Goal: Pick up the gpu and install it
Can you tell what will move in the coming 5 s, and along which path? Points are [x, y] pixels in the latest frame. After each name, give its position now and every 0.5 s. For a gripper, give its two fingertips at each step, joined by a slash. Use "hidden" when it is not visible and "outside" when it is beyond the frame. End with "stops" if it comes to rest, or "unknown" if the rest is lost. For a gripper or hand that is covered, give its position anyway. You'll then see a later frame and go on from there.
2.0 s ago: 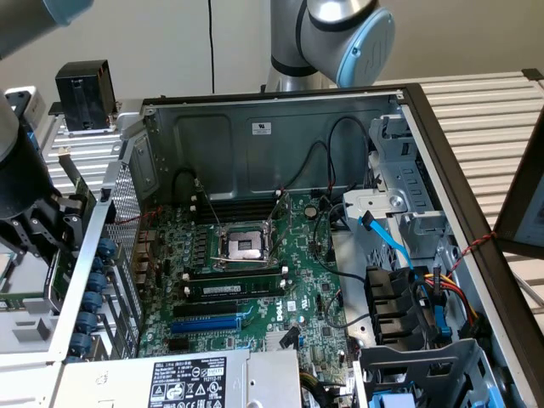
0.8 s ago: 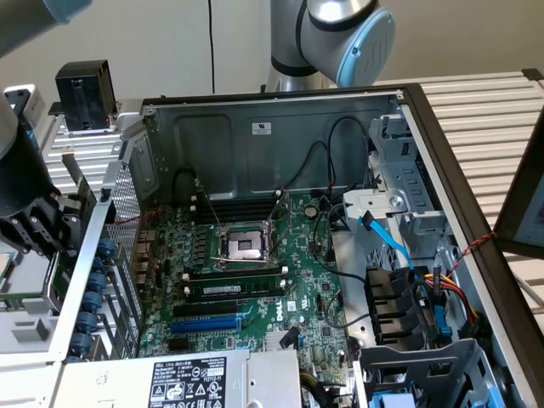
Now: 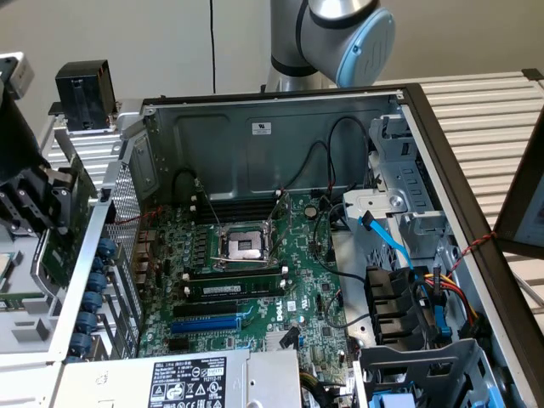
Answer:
green graphics card with black fan: [63, 224] [58, 208] [53, 193] [48, 177] [45, 162] [45, 146] [45, 129] [47, 114] [54, 103] [65, 91] [79, 80]
black two-finger gripper: [53, 245]/[65, 244] [47, 228]/[60, 228] [42, 212]/[54, 211] [37, 197]/[50, 196] [33, 182]/[47, 181] [33, 164]/[47, 164] [34, 147]/[48, 146] [38, 132]/[52, 131] [44, 120]/[58, 120] [55, 105]/[69, 104] [69, 91]/[84, 91]

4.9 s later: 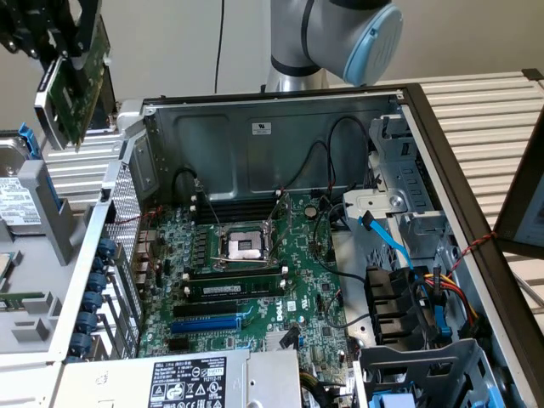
green graphics card with black fan: [75, 80] [94, 78] [113, 77] [132, 79] [150, 87] [162, 94] [179, 106] [197, 119] [206, 127] [212, 132] [215, 134]
black two-finger gripper: [65, 92]/[80, 91] [85, 90]/[100, 89] [105, 88]/[120, 87] [126, 89]/[140, 88] [145, 94]/[159, 93] [158, 101]/[172, 101] [175, 113]/[190, 112] [192, 125]/[208, 125] [201, 135]/[217, 133] [206, 142]/[223, 141] [208, 144]/[226, 143]

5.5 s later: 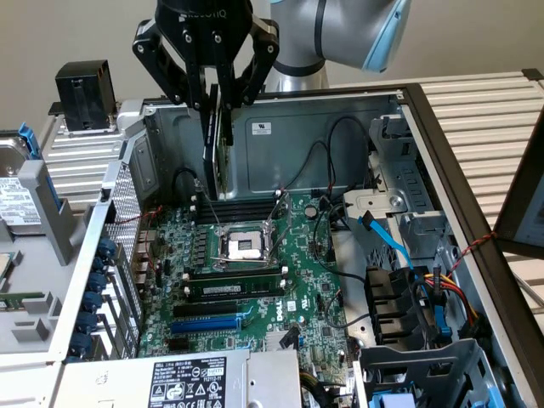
green graphics card with black fan: [218, 136] [218, 138] [217, 140] [217, 143] [218, 146] [218, 148] [218, 149] [218, 151] [218, 152] [217, 154] [216, 156]
black two-finger gripper: [211, 146]/[229, 145] [210, 149]/[228, 147] [209, 152]/[227, 150] [208, 155]/[227, 152] [208, 158]/[226, 154] [208, 161]/[226, 157] [210, 163]/[227, 158] [211, 164]/[227, 159] [212, 166]/[228, 160] [213, 168]/[228, 161] [213, 173]/[228, 165]

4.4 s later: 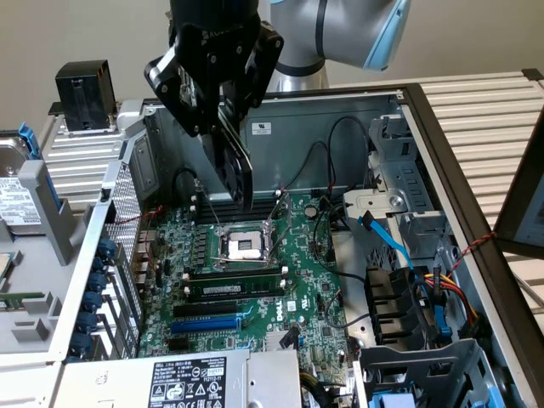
green graphics card with black fan: [218, 153] [216, 156] [215, 158] [214, 161] [213, 164] [212, 165] [211, 166] [211, 166] [210, 168] [210, 170] [210, 174]
black two-finger gripper: [213, 167]/[229, 161] [213, 172]/[228, 164] [213, 176]/[227, 168] [213, 180]/[226, 172] [213, 184]/[226, 175] [213, 187]/[225, 178] [214, 189]/[225, 179] [214, 191]/[224, 181] [216, 193]/[224, 183] [217, 196]/[225, 184] [219, 198]/[225, 187]

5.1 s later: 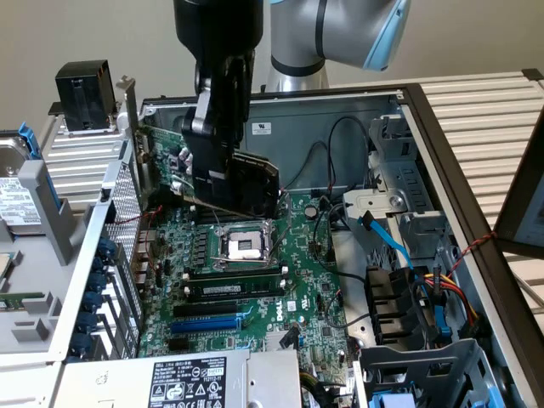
green graphics card with black fan: [210, 174] [211, 178] [213, 183] [215, 186] [219, 187] [224, 188] [220, 194] [213, 201] [207, 205] [205, 210] [203, 213]
black two-finger gripper: [219, 199]/[225, 187] [223, 202]/[227, 189] [227, 204]/[229, 192] [231, 206]/[231, 194] [236, 206]/[236, 193] [241, 206]/[240, 193] [236, 212]/[236, 200] [229, 219]/[228, 206] [222, 223]/[222, 210] [220, 227]/[219, 215] [219, 231]/[218, 219]

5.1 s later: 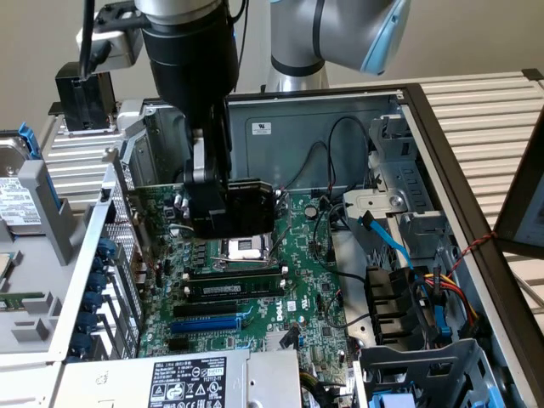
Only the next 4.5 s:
green graphics card with black fan: [203, 213] [202, 214] [202, 215] [202, 216] [203, 219] [203, 223] [204, 228] [204, 232] [204, 236] [200, 241]
black two-finger gripper: [218, 232]/[218, 219] [218, 234]/[217, 221] [218, 235]/[217, 222] [218, 235]/[217, 223] [218, 238]/[217, 225] [219, 241]/[218, 229] [219, 246]/[218, 233] [220, 249]/[219, 237] [220, 254]/[219, 241] [218, 260]/[217, 248]

